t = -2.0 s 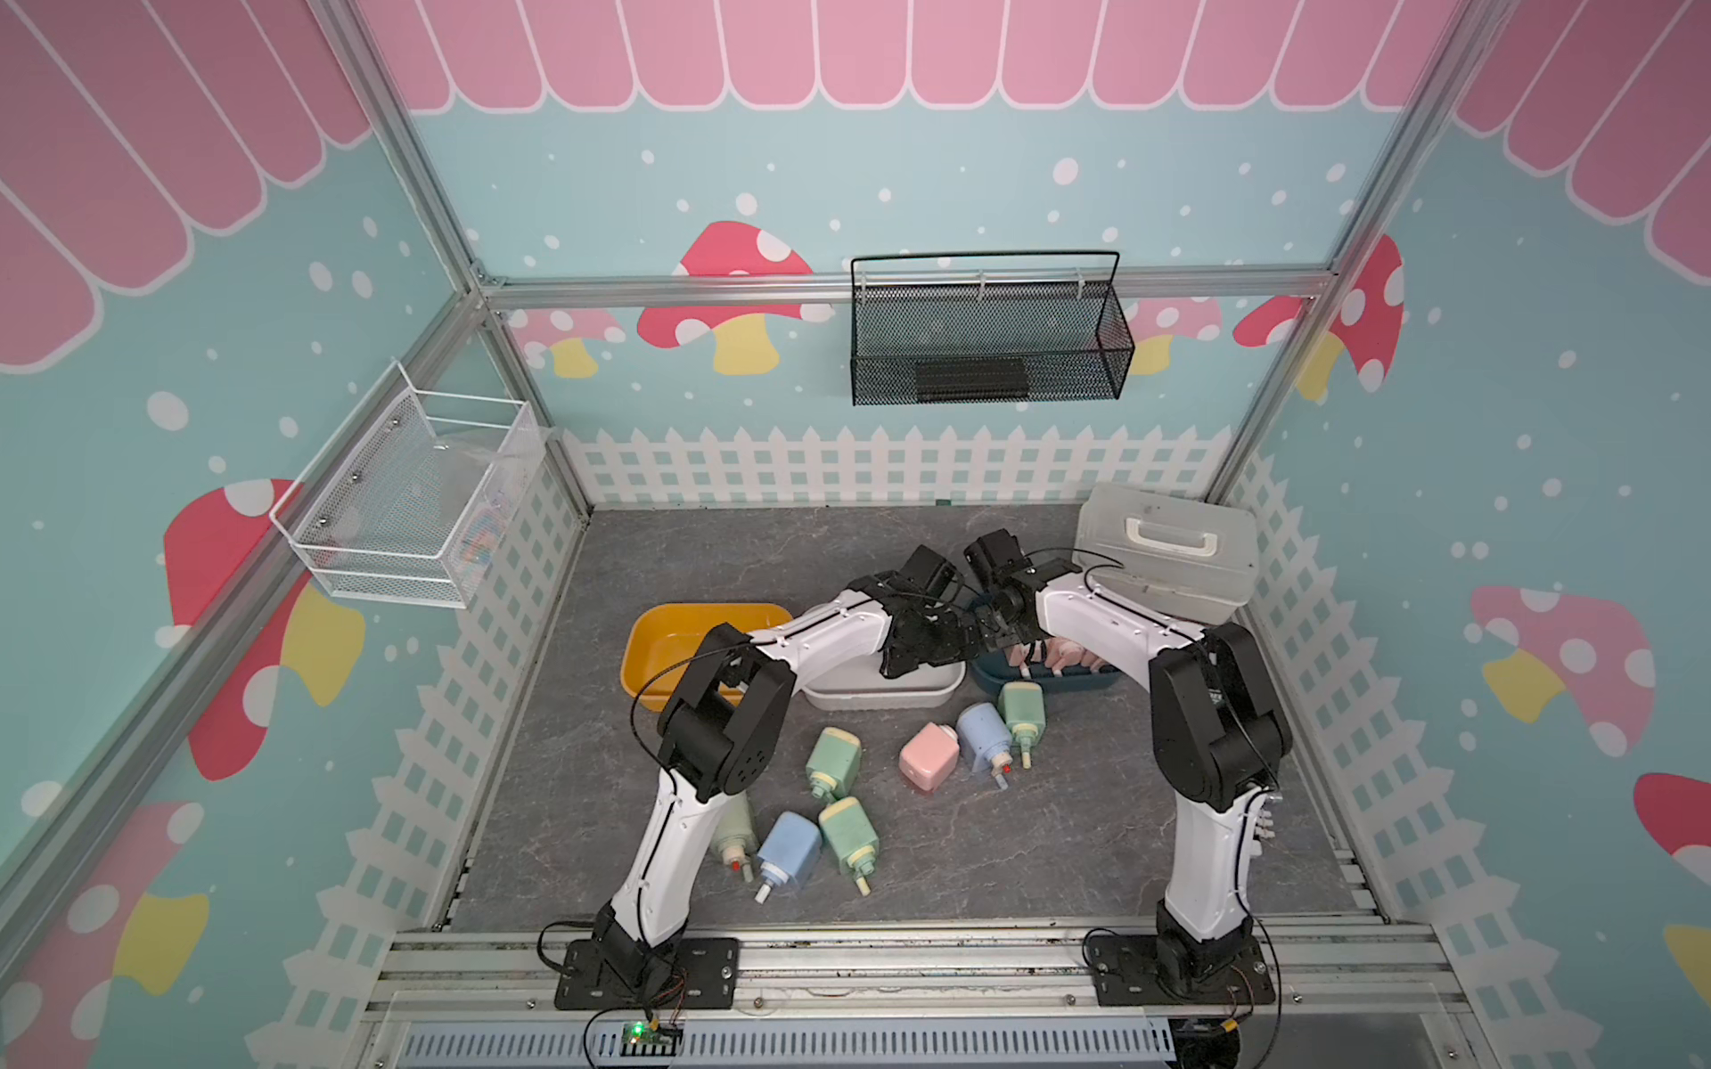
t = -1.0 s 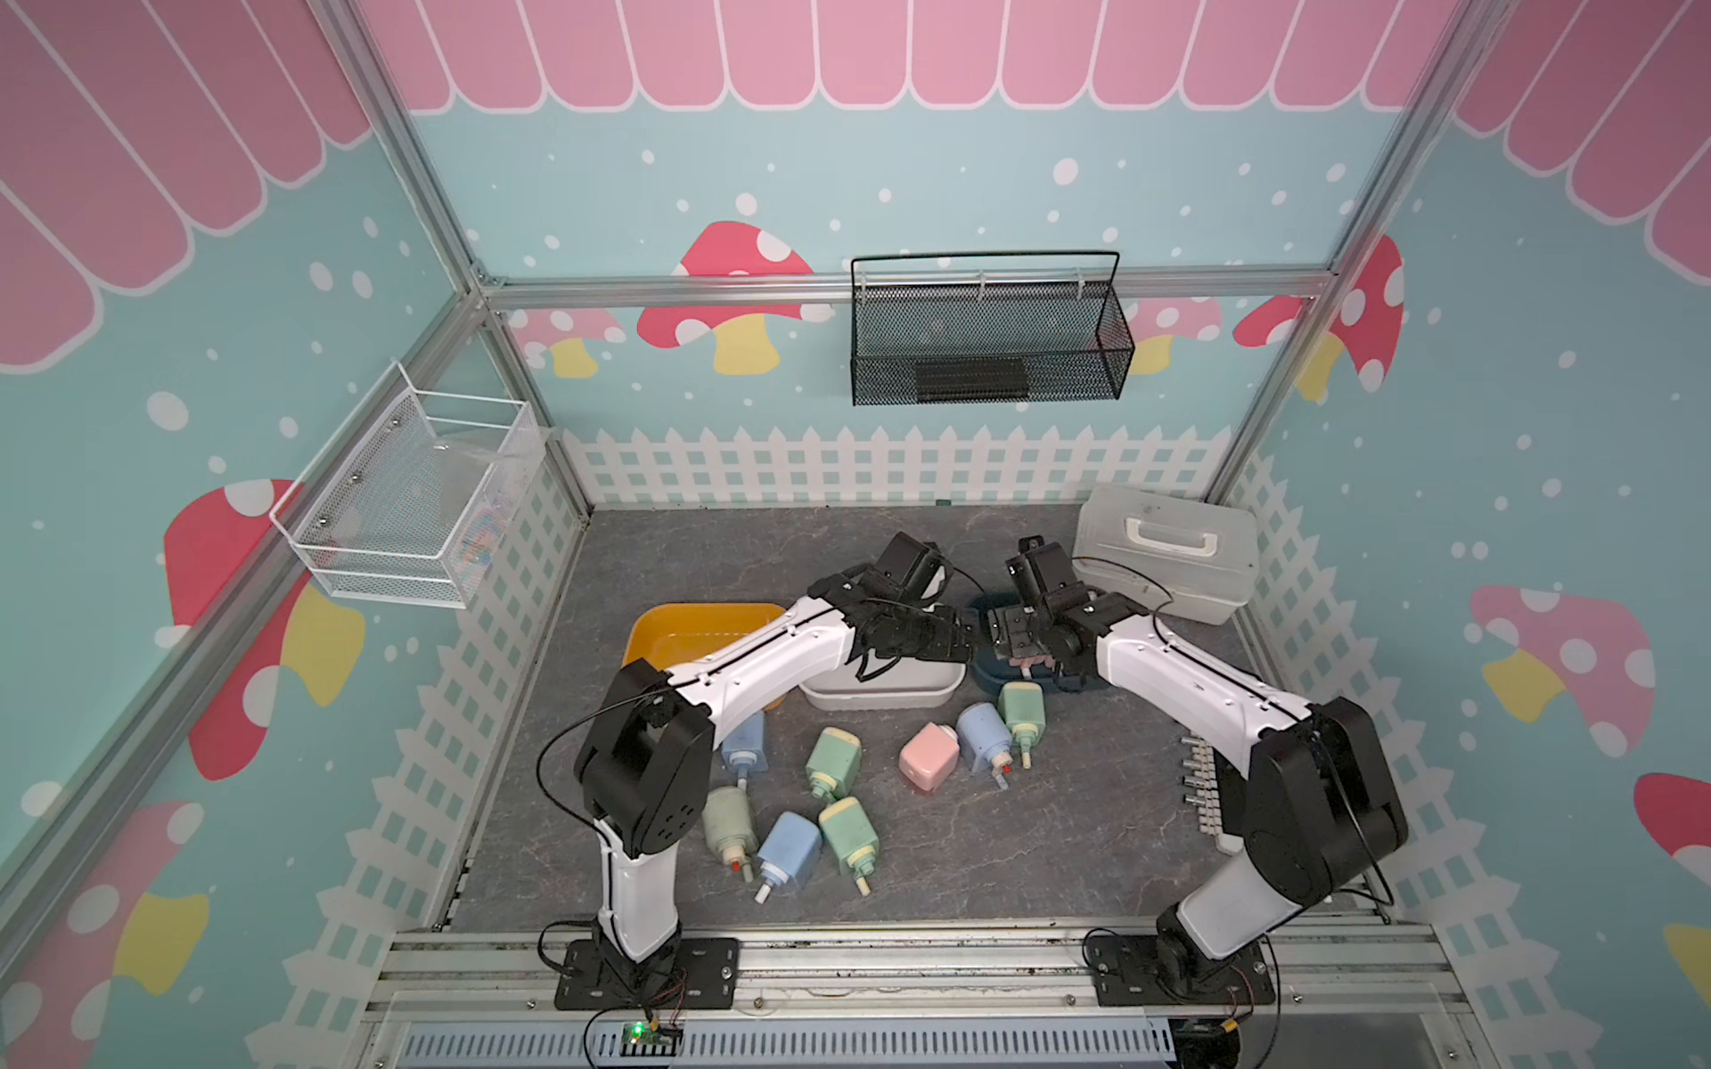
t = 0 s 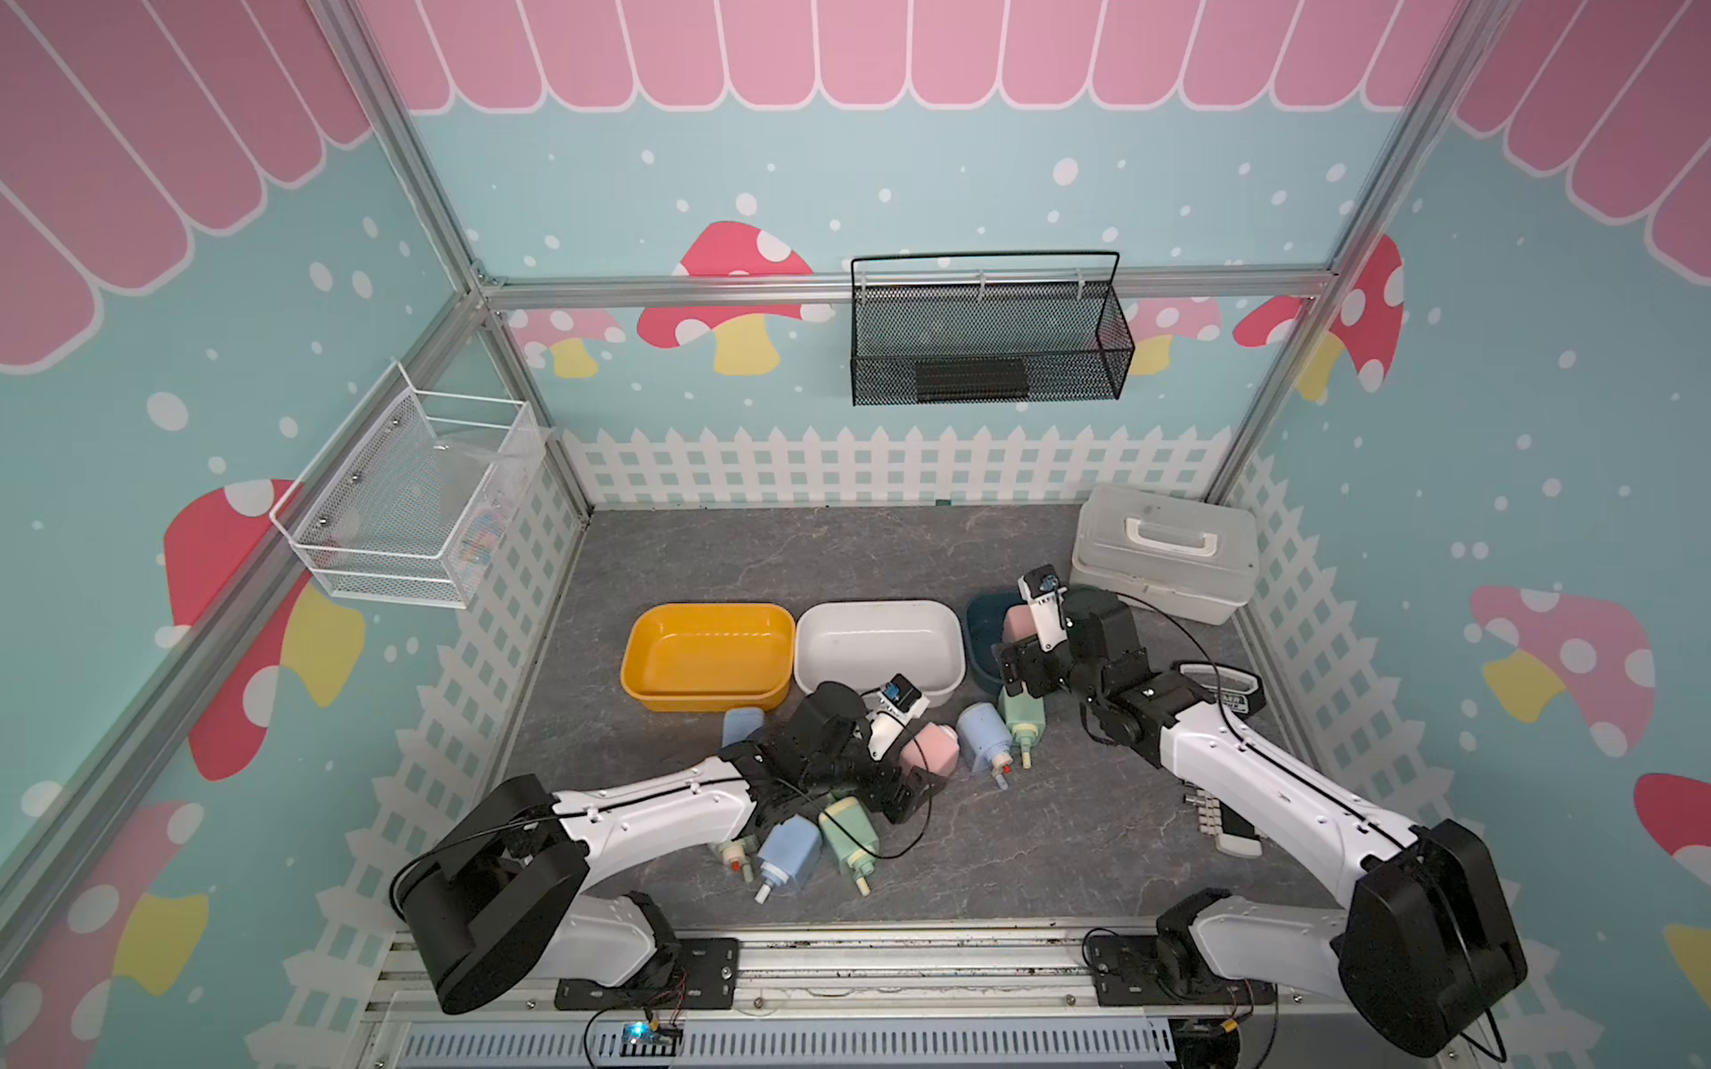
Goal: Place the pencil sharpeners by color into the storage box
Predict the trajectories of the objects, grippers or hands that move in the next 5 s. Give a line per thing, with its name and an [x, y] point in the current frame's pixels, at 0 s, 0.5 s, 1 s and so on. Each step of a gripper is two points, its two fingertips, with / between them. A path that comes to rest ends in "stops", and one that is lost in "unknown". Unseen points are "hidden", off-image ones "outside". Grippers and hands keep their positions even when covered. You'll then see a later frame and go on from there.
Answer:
pink pencil sharpener: [928, 756] [931, 754] [935, 752] [934, 751] [925, 746] [929, 753] [930, 758] [932, 761] [936, 752] [941, 735] [946, 719]
robot's left gripper: [900, 738]/[942, 785] [915, 748]/[948, 796] [926, 755]/[943, 778] [920, 752]/[937, 782] [910, 738]/[920, 773] [922, 739]/[924, 779] [923, 745]/[923, 787] [925, 750]/[924, 791] [927, 749]/[927, 790] [930, 731]/[930, 800] [917, 672]/[940, 743]
robot's right gripper: [995, 649]/[1058, 624] [998, 649]/[1060, 622] [994, 653]/[1056, 624] [965, 691]/[1008, 642] [954, 755]/[968, 682] [952, 794]/[949, 726] [943, 781]/[941, 721] [939, 786]/[934, 730] [940, 785]/[933, 738] [942, 787]/[936, 745] [951, 741]/[957, 699]

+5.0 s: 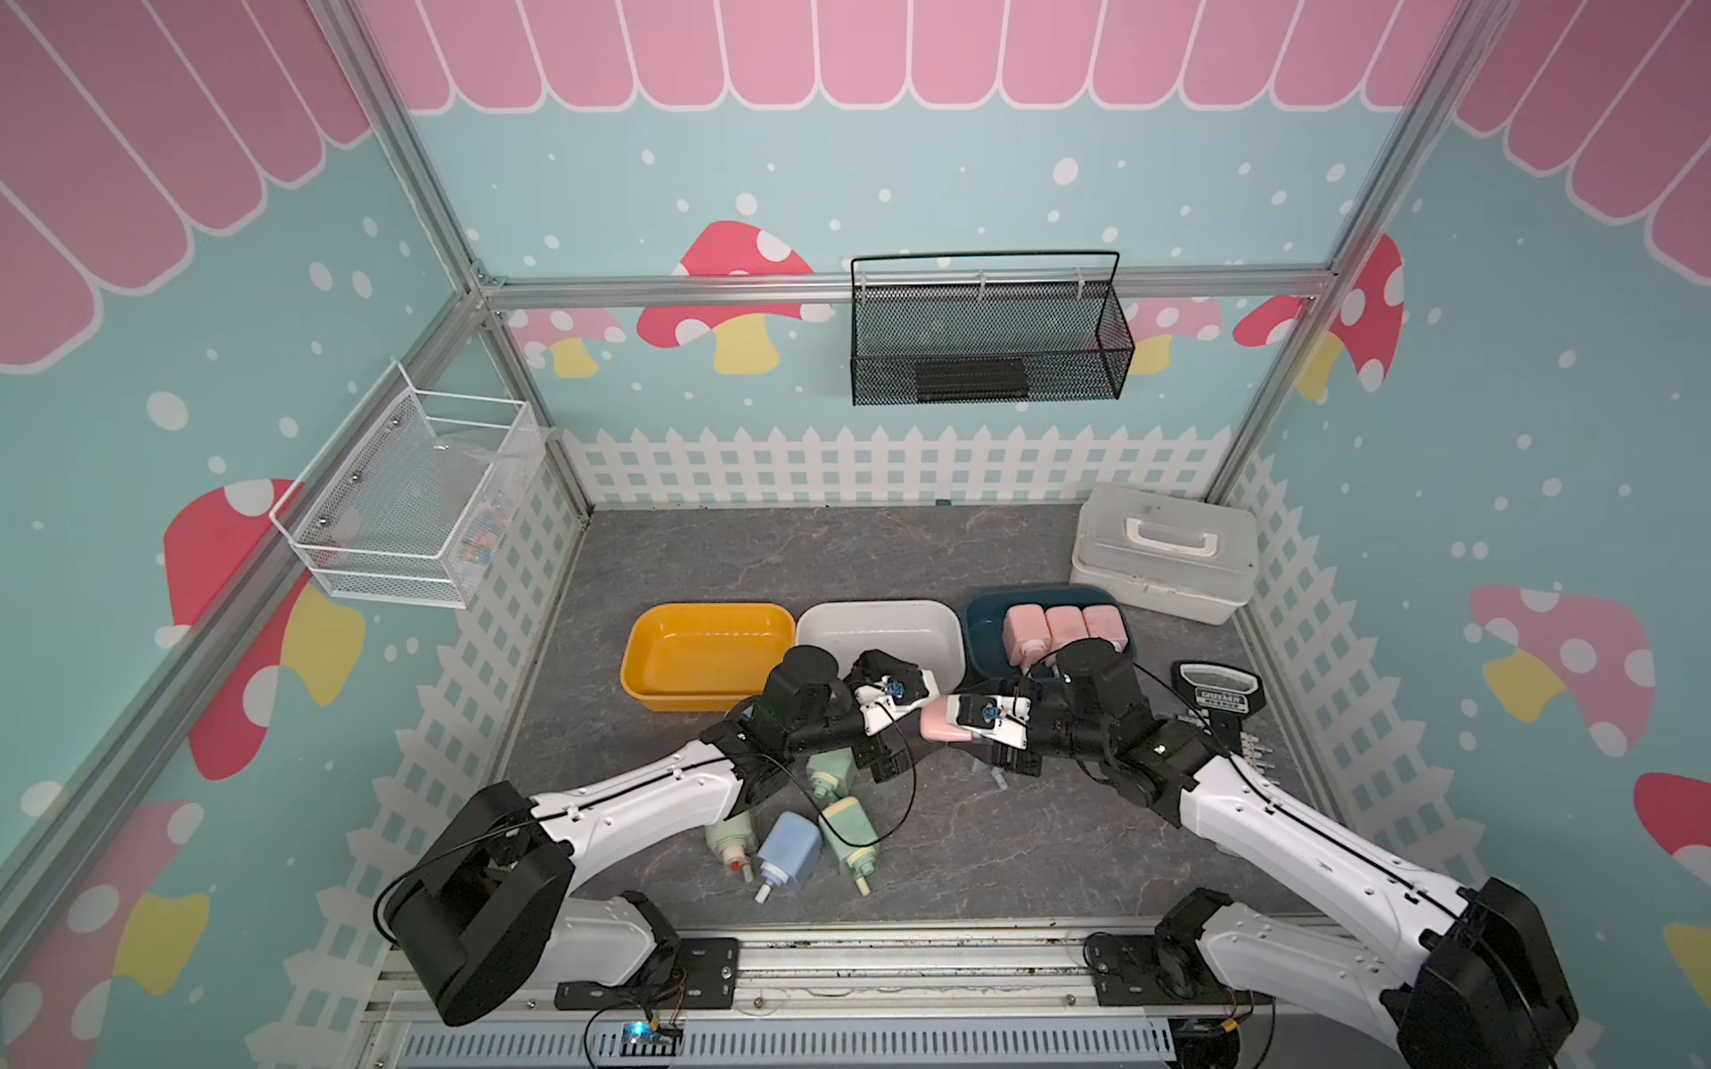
pink pencil sharpener: [946, 719] [975, 675] [995, 634] [994, 615] [992, 617] [990, 619] [989, 620] hidden [995, 637] stops
robot's left gripper: [917, 672]/[940, 743] [894, 640]/[937, 696] [858, 602]/[917, 639] [842, 609]/[905, 632] [855, 622]/[915, 642] [863, 633]/[923, 651] [865, 637]/[925, 653] [883, 640]/[941, 650] [911, 648]/[967, 648] [930, 641]/[985, 637] [938, 632]/[992, 628]
robot's right gripper: [951, 741]/[956, 699] [969, 685]/[992, 654] [980, 645]/[1013, 631] [980, 617]/[1014, 610] [972, 617]/[1006, 610] [972, 617]/[1006, 611] [971, 620]/[1007, 614] [971, 608]/[1016, 601] [1000, 638]/[1070, 626] [1025, 685]/[1095, 668] [1026, 695]/[1095, 677]

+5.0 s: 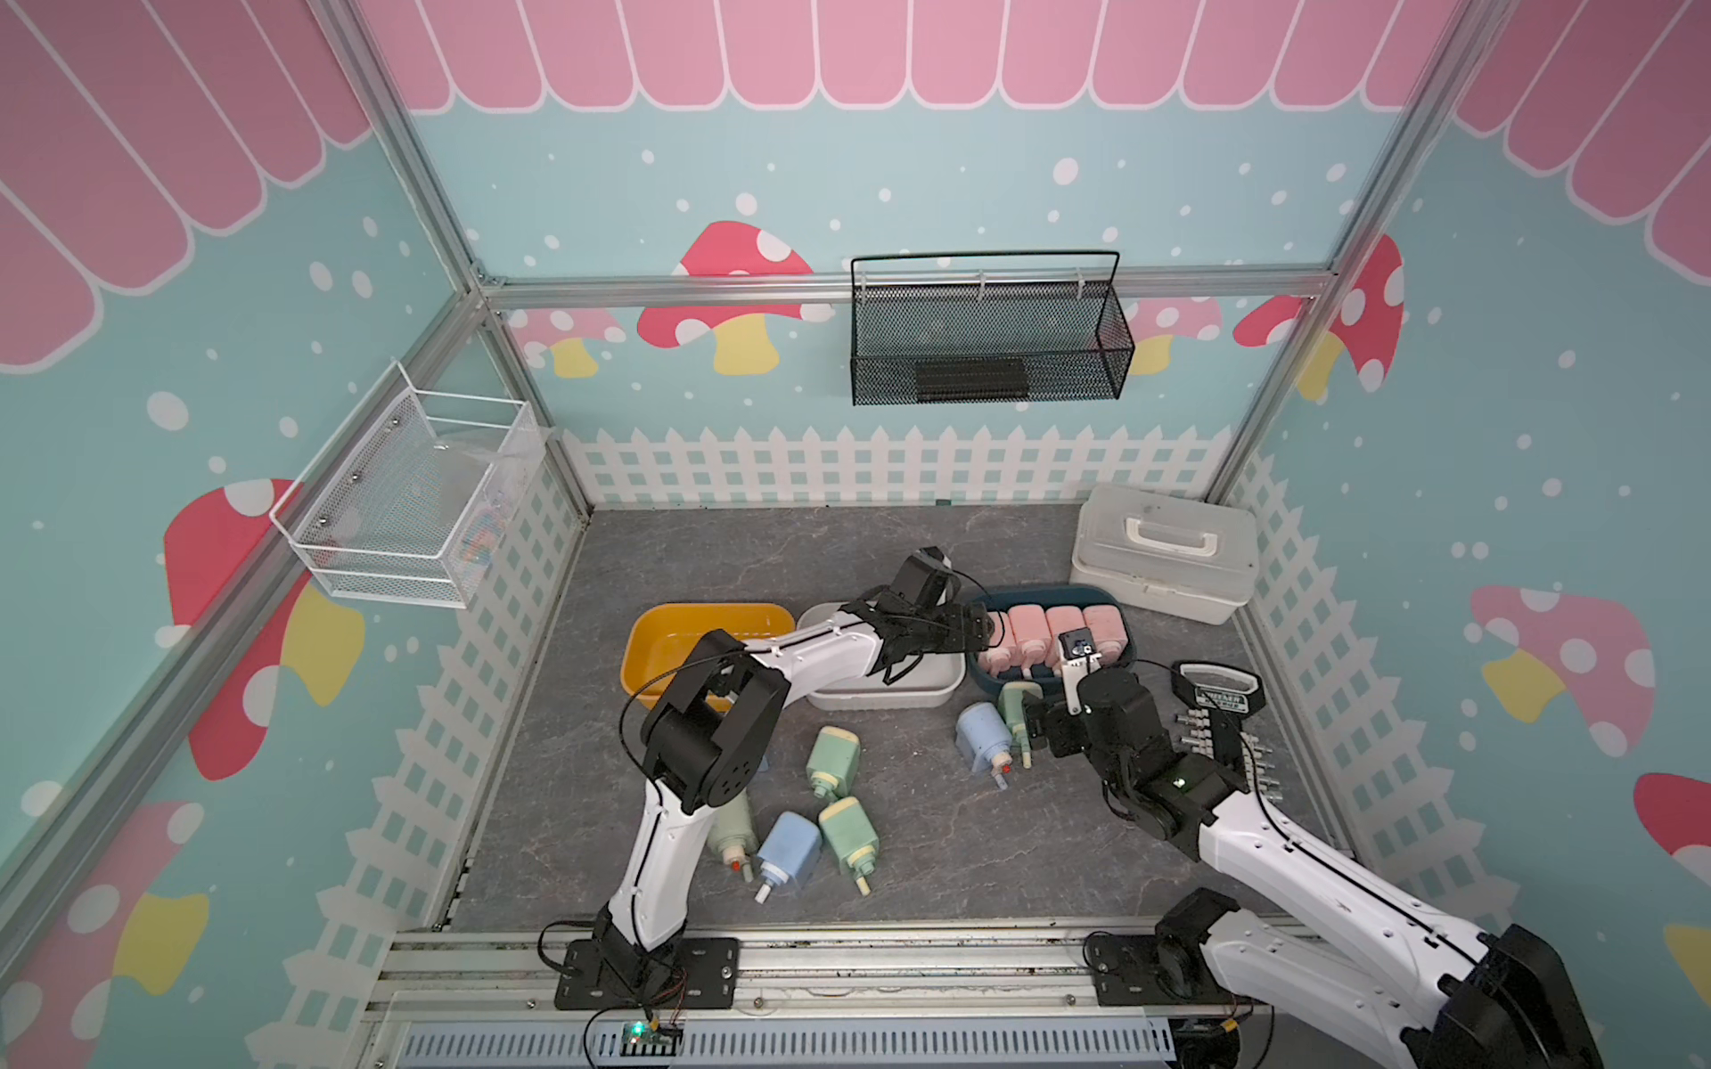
green pencil sharpener: [1019, 716] [1019, 716] [1019, 716] [1019, 716] [1022, 716] [1027, 716] [1031, 718] [1032, 719] [1041, 710] [1041, 690] [1022, 666]
robot's left gripper: [938, 632]/[992, 628] [947, 622]/[1000, 618] [955, 619]/[1008, 613] [945, 626]/[1000, 623] [914, 628]/[974, 629] [886, 643]/[947, 647] [890, 643]/[950, 647] [884, 642]/[945, 645] [882, 641]/[943, 645] [873, 638]/[933, 637] [832, 627]/[892, 617]
robot's right gripper: [1026, 695]/[1095, 677] [1024, 695]/[1094, 678] [1018, 705]/[1086, 688] [1016, 714]/[1083, 698] [1001, 713]/[1067, 706] [1011, 709]/[1074, 708] [1010, 715]/[1061, 705] [1014, 712]/[1052, 708] [1023, 706]/[1060, 701] [1034, 692]/[1072, 686] [1013, 668]/[1049, 660]

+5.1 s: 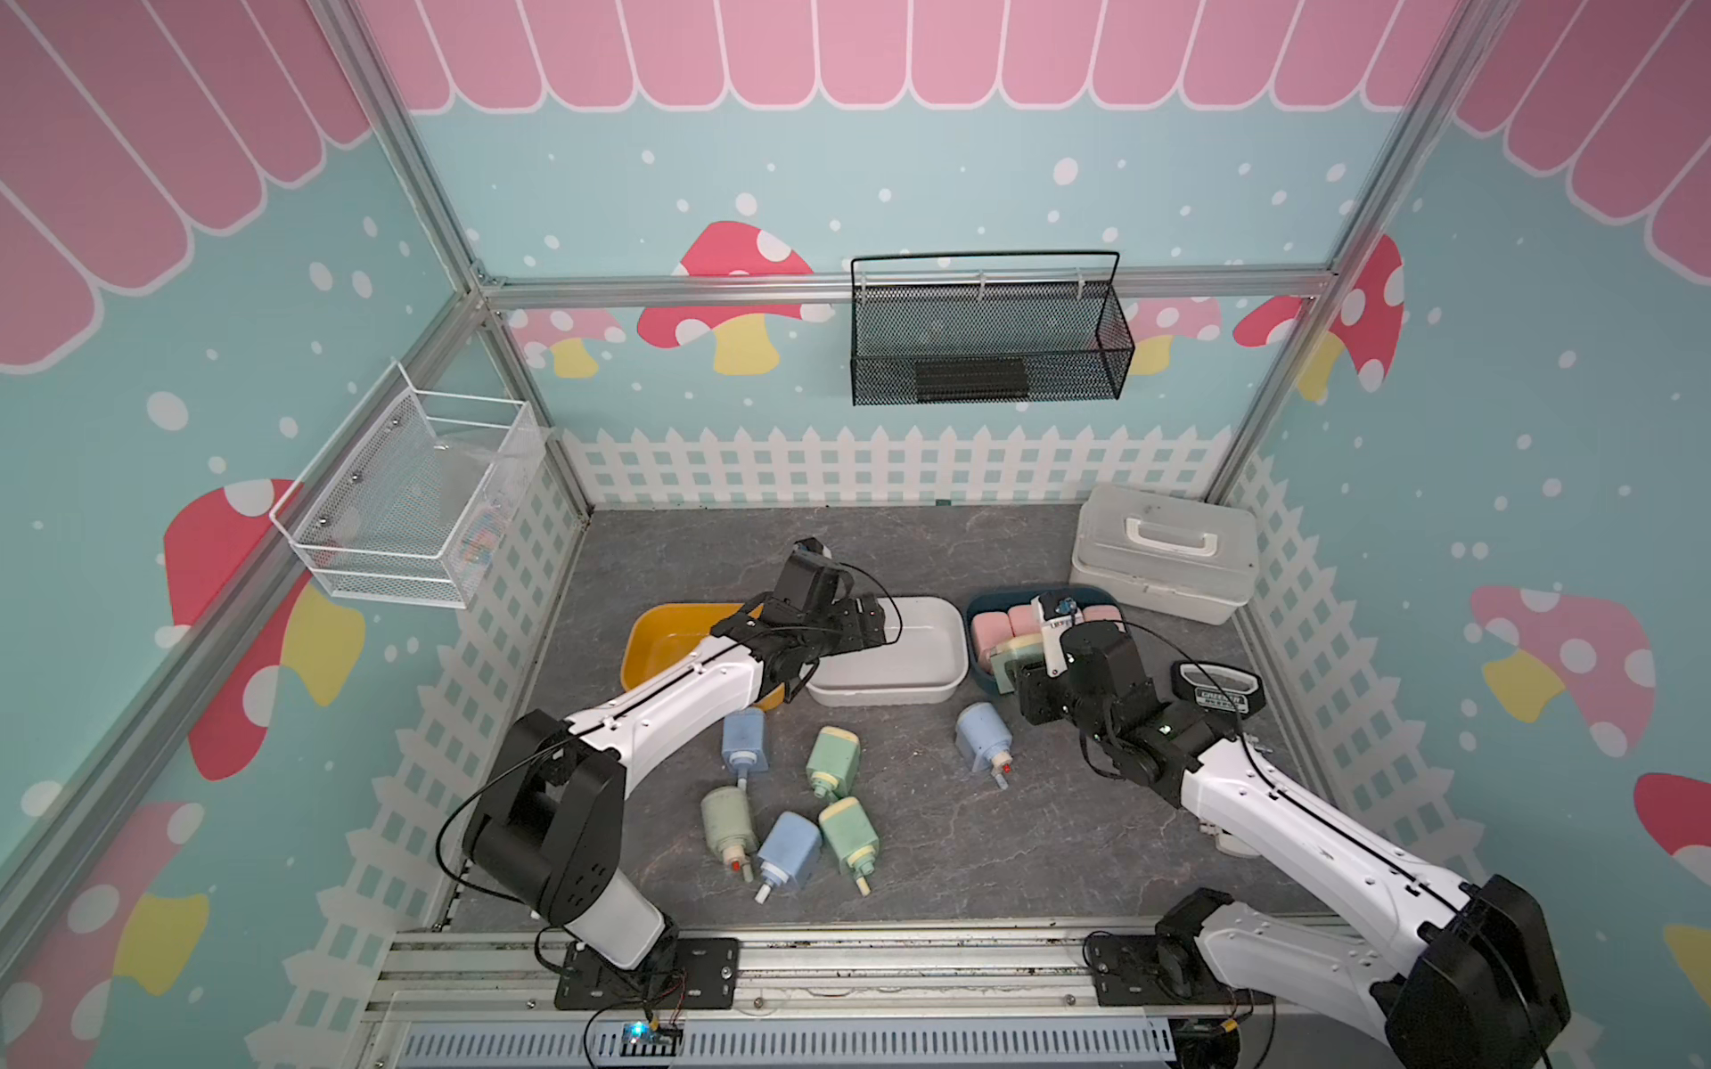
green pencil sharpener: [1019, 663] [965, 641] [936, 633] [934, 638] [934, 643] stops
robot's left gripper: [821, 627]/[880, 615] [747, 633]/[804, 610] [758, 650]/[814, 627] [778, 663]/[830, 638] [796, 661]/[848, 636] [799, 656]/[851, 632] [797, 660]/[850, 638] [797, 659]/[850, 639] [800, 661]/[854, 641] stops
robot's right gripper: [1009, 666]/[1046, 658] [958, 643]/[990, 636] [927, 625]/[961, 622] [919, 627]/[953, 622] [921, 634]/[955, 628] [924, 637]/[957, 632] [926, 641]/[960, 636] [928, 642]/[963, 636] [925, 644]/[977, 635] stops

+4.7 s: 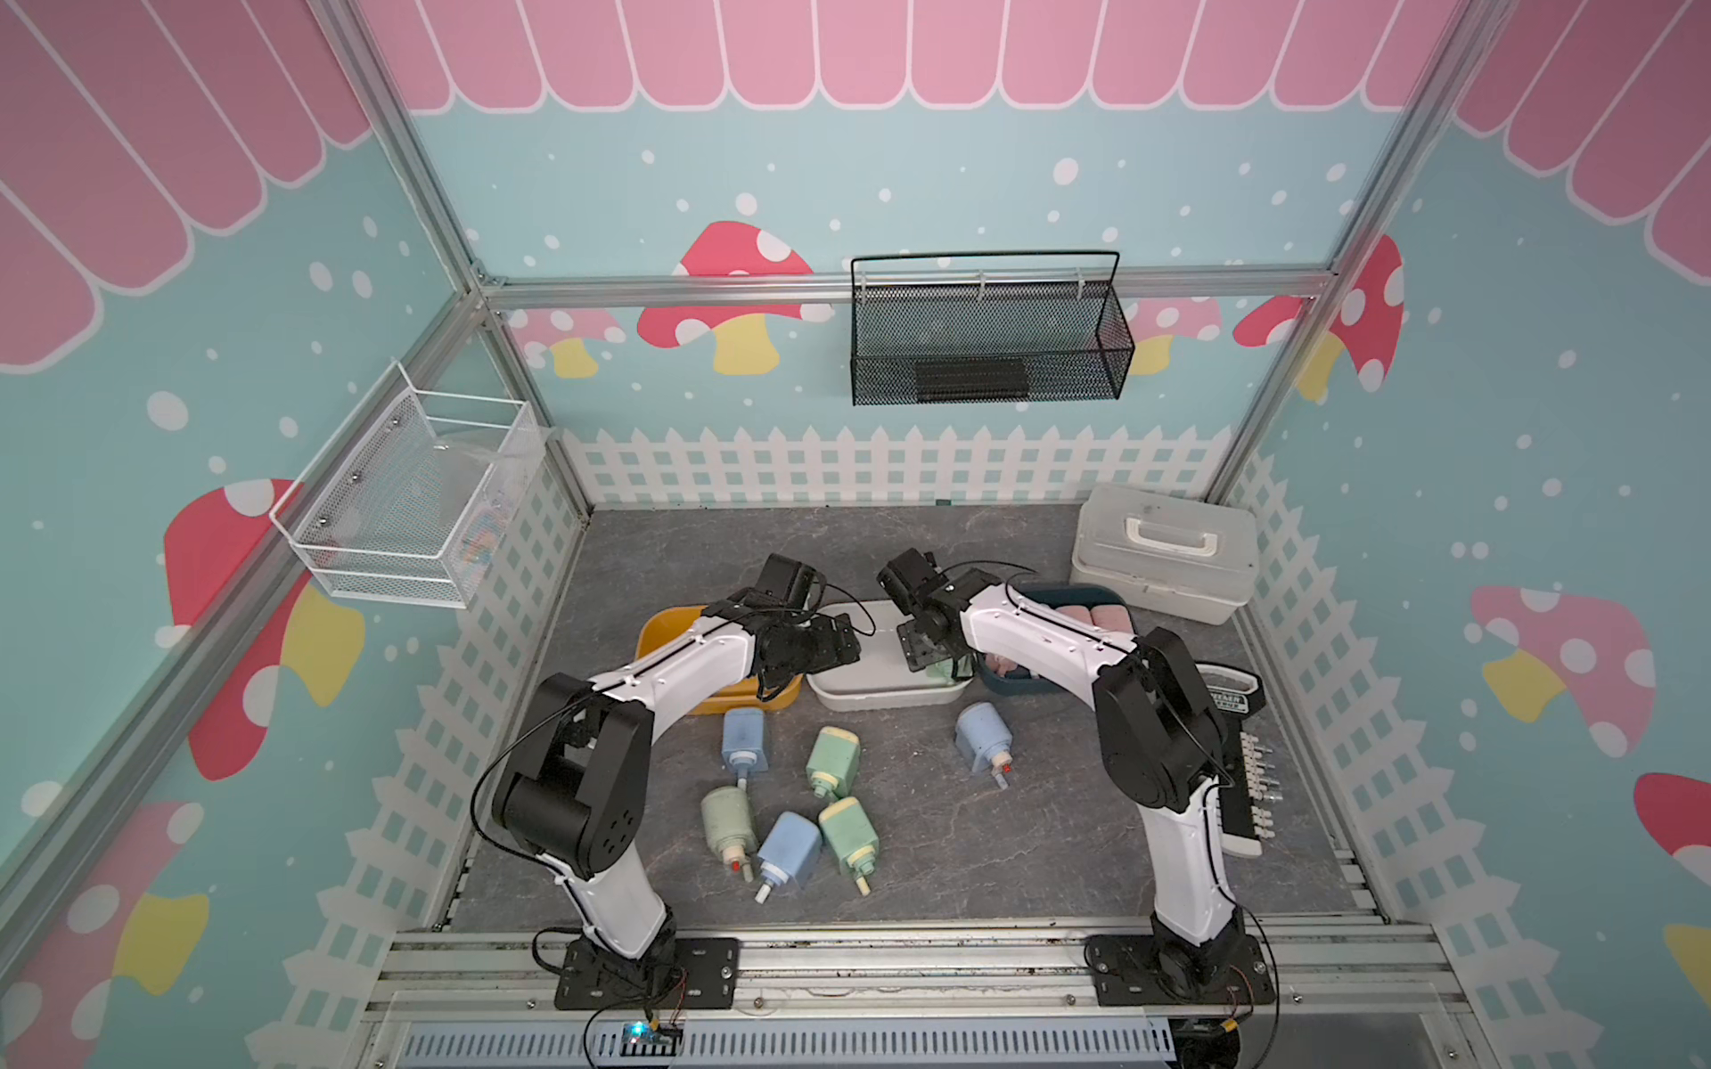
robot's left gripper: [802, 667]/[858, 649] [799, 669]/[855, 652] [798, 669]/[855, 653] [791, 664]/[850, 651] [761, 708]/[829, 700] [784, 747]/[854, 754] [808, 752]/[871, 763] [811, 752]/[864, 764] [815, 741]/[864, 754] [822, 746]/[854, 755] [811, 730]/[846, 738]
robot's right gripper: [926, 647]/[981, 630] [933, 646]/[986, 625] [929, 648]/[985, 626] [917, 641]/[978, 620] [895, 647]/[954, 630] [896, 668]/[950, 642] [919, 661]/[977, 636] [935, 670]/[995, 647] [936, 672]/[996, 649] [938, 672]/[998, 649] [925, 682]/[980, 648]

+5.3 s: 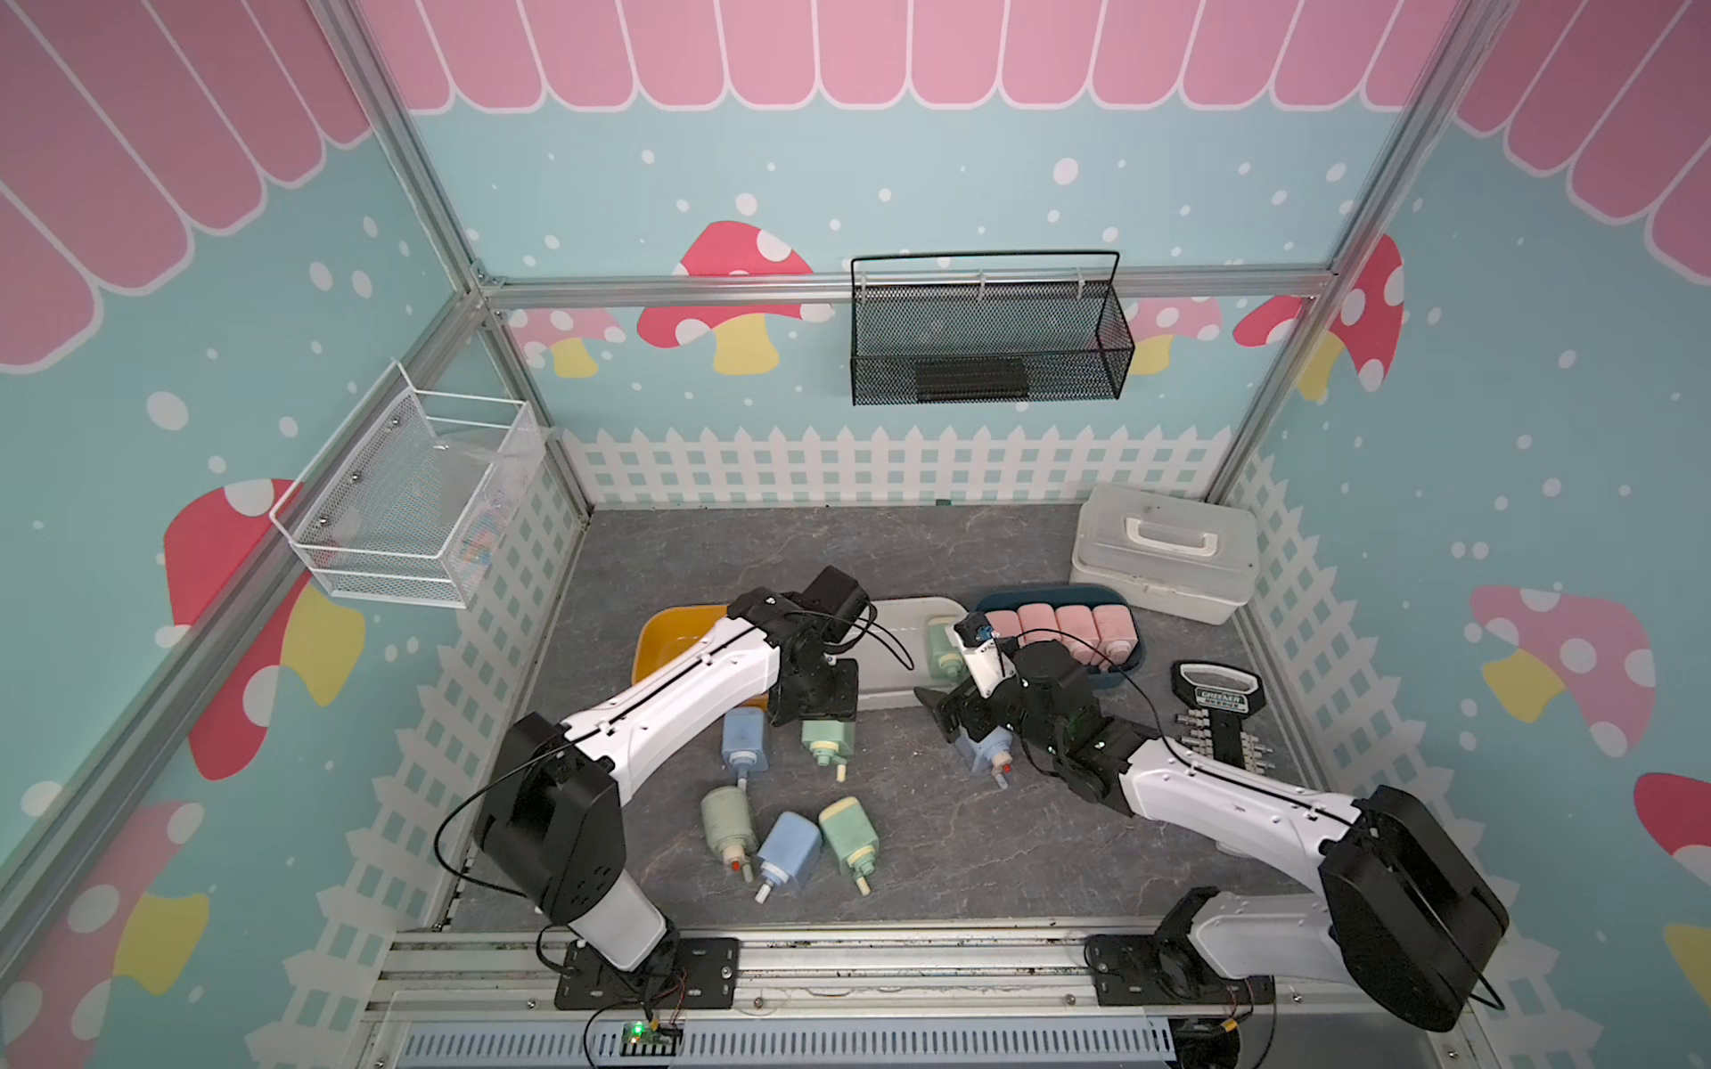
green pencil sharpener: [829, 732] [837, 698] [843, 691] [849, 685] [853, 680] [852, 679] [850, 679] [852, 671] [855, 653] [874, 623] [888, 614]
robot's left gripper: [812, 713]/[848, 712] [817, 687]/[850, 670] [810, 692]/[828, 658] [819, 695]/[830, 658] [824, 691]/[832, 655] [822, 691]/[830, 654] [820, 690]/[829, 653] [802, 682]/[832, 618] [785, 633]/[834, 590] [787, 629]/[844, 601] [788, 632]/[845, 610]
robot's right gripper: [917, 690]/[968, 650] [903, 698]/[945, 644] [873, 715]/[896, 643] [847, 719]/[862, 646] [834, 707]/[846, 649] [832, 700]/[841, 650] [831, 697]/[837, 658] [835, 696]/[842, 657] [845, 675]/[861, 640] [864, 638]/[892, 614] [875, 617]/[907, 602]

